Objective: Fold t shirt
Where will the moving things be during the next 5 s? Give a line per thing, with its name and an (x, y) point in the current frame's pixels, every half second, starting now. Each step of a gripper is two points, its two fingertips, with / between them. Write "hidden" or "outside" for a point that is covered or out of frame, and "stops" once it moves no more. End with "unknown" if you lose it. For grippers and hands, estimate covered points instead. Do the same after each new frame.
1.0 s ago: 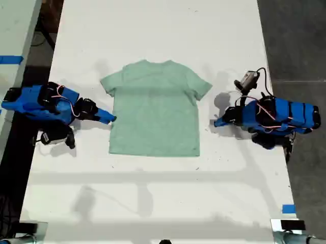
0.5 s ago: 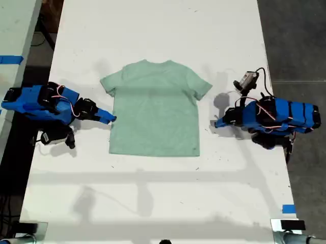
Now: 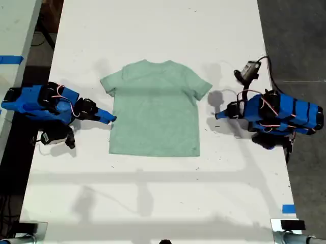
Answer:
robot's right gripper: (217, 117)/(218, 117) (213, 84)/(221, 86) (212, 87)/(217, 88) (188, 88)/(188, 88) (165, 104)/(166, 104) (198, 108)/(200, 108) (215, 120)/(216, 120) stops

